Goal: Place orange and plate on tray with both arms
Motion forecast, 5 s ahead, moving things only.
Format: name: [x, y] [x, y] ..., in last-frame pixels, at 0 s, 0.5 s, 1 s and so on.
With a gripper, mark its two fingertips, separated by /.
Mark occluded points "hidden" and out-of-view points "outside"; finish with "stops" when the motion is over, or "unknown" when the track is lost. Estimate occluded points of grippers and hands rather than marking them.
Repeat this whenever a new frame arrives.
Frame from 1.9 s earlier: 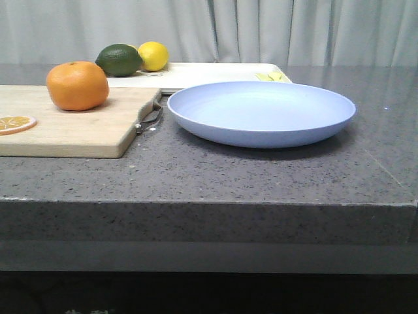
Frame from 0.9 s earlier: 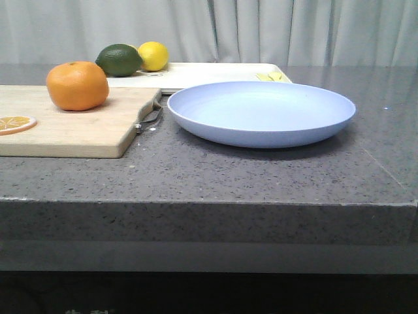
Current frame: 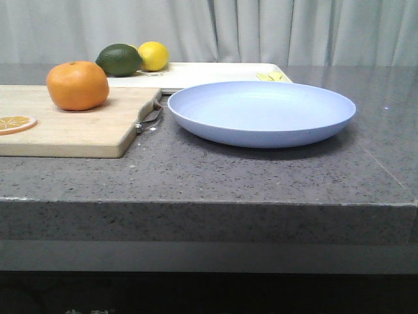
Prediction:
orange: [77, 86] [77, 86] [77, 86] [77, 86] [77, 86] [79, 82] [89, 60] [108, 47] [169, 69] [230, 91] [256, 100]
robot's left gripper: outside outside outside outside [95, 91]/[148, 88] [114, 134]/[162, 135] [119, 147]/[157, 148] [157, 98]/[193, 99] [277, 123]/[319, 128] [302, 152]/[351, 163] [292, 89]/[346, 97]

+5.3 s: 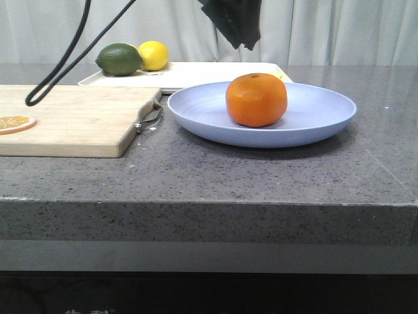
orange: [257, 100] [257, 100] [257, 100] [257, 100] [257, 100] [257, 100] [257, 100] [255, 99] [233, 81] [188, 46] [159, 45]
light blue plate: [262, 114] [262, 114] [262, 114] [262, 114] [262, 114] [262, 114] [262, 114] [260, 113] [245, 92] [215, 50] [193, 45]
robot's left gripper: [306, 94]/[315, 95] [275, 115]/[275, 115] [173, 72]/[173, 72] outside outside stops
robot's right gripper: outside outside outside outside outside outside [325, 88]/[372, 97] [339, 96]/[342, 96] [326, 77]/[329, 78] [280, 18]/[283, 20] [254, 30]/[256, 32]

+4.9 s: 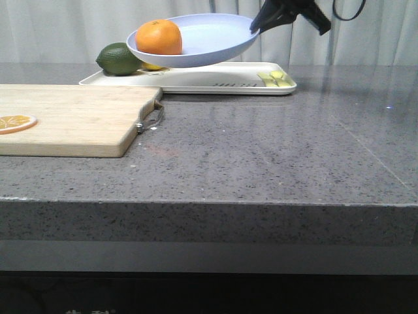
orange: [159, 40] [164, 56] [167, 63] stops
light blue plate: [193, 41] [196, 57] [198, 67] [197, 71] stops
robot's right gripper: [256, 24]/[259, 26] [253, 53]/[255, 55] [255, 60]/[257, 63] [251, 50]/[260, 59] outside outside outside outside stops

